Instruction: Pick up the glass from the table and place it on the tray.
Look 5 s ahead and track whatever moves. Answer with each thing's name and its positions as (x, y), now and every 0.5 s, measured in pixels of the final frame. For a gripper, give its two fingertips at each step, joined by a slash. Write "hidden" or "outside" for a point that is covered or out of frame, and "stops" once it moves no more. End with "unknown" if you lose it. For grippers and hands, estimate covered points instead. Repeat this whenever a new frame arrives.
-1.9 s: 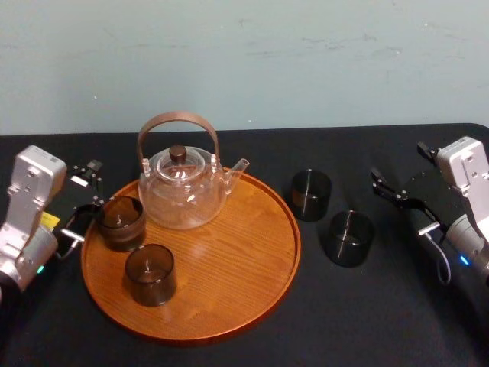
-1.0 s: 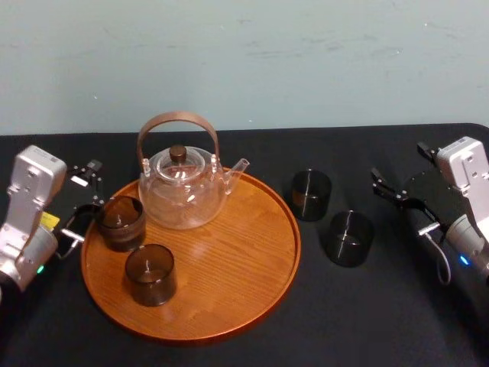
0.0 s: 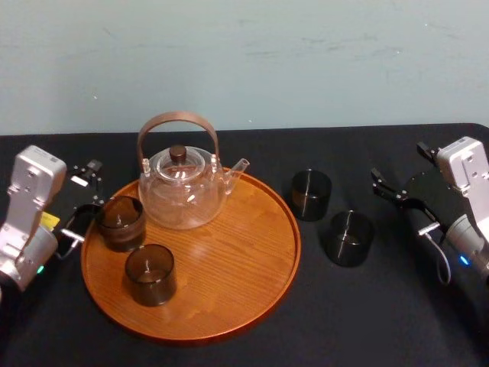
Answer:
robot's right gripper: (376, 168)/(419, 146) (377, 179)/(419, 155) (365, 212)/(407, 186) (352, 239)/(393, 214) (352, 253)/(391, 230) (344, 254)/(382, 230) (337, 246)/(373, 222) (325, 238)/(360, 215) stops

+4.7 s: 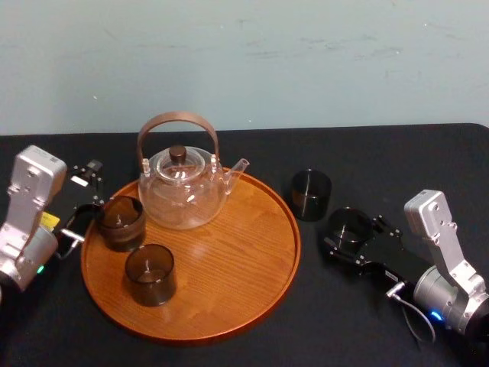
smoky glass cup: (348, 235) (348, 235) (348, 235) (348, 235) (348, 235) (348, 235) (348, 235) (348, 235) (348, 234) (345, 231) (316, 232)
robot's right gripper: (328, 238)/(359, 216) (328, 238)/(360, 216) (328, 238)/(360, 216) (328, 238)/(360, 216) (328, 238)/(360, 216) (328, 238)/(360, 216) (328, 238)/(360, 216) (328, 238)/(360, 216) (328, 238)/(360, 216) (323, 236)/(354, 211) (293, 240)/(324, 209)

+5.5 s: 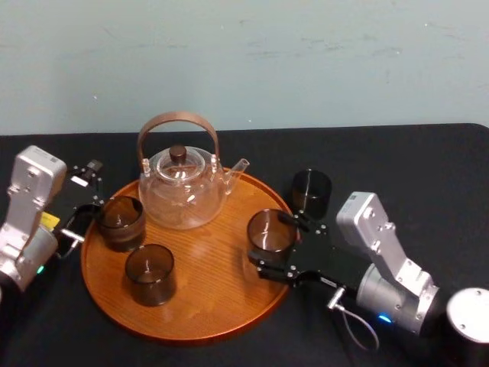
smoky glass cup: (272, 239) (243, 251) (227, 261) (222, 267) stops
robot's right gripper: (251, 249)/(279, 215) (221, 263)/(247, 227) (207, 274)/(231, 237) (203, 280)/(227, 243) (203, 281)/(229, 241) (204, 278)/(231, 237) (223, 248)/(255, 203) (297, 231)/(334, 196) (356, 218)/(397, 193) (340, 210)/(379, 186) (320, 207)/(355, 181)

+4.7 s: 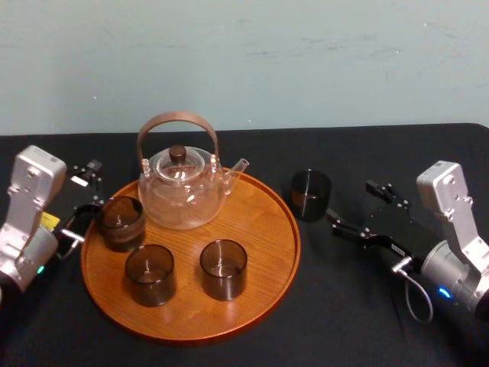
robot's right gripper: (330, 209)/(367, 184) (317, 202)/(352, 177) (309, 192)/(342, 166) (301, 189)/(333, 164) (295, 191)/(326, 167) (294, 197)/(324, 173) (294, 194)/(324, 168) (300, 189)/(331, 163) (304, 200)/(335, 177) (303, 202)/(334, 180) (307, 203)/(338, 182)

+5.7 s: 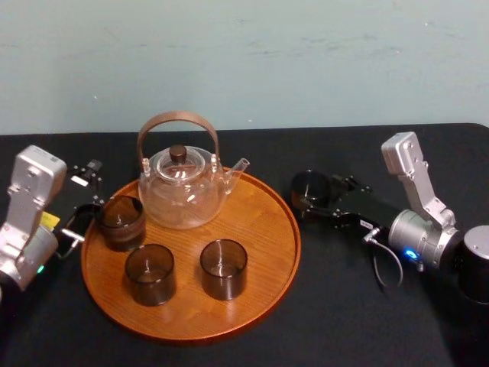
smoky glass cup: (310, 196) (310, 196) (310, 196) (309, 196) (311, 194) (292, 194) (275, 197) (266, 202) (263, 206) stops
robot's right gripper: (302, 199)/(332, 179) (292, 198)/(320, 177) (289, 197)/(318, 176) (290, 196)/(316, 177) (292, 193)/(318, 174) (277, 191)/(303, 168) (252, 201)/(276, 177) (245, 207)/(268, 183) (245, 208)/(270, 181) (260, 195)/(288, 166) (315, 192)/(348, 169)

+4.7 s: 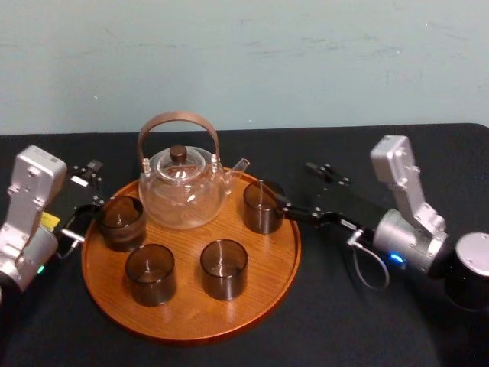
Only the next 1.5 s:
robot's right gripper: (276, 194)/(305, 166) (334, 190)/(369, 170) (347, 192)/(383, 174) (347, 191)/(382, 173)

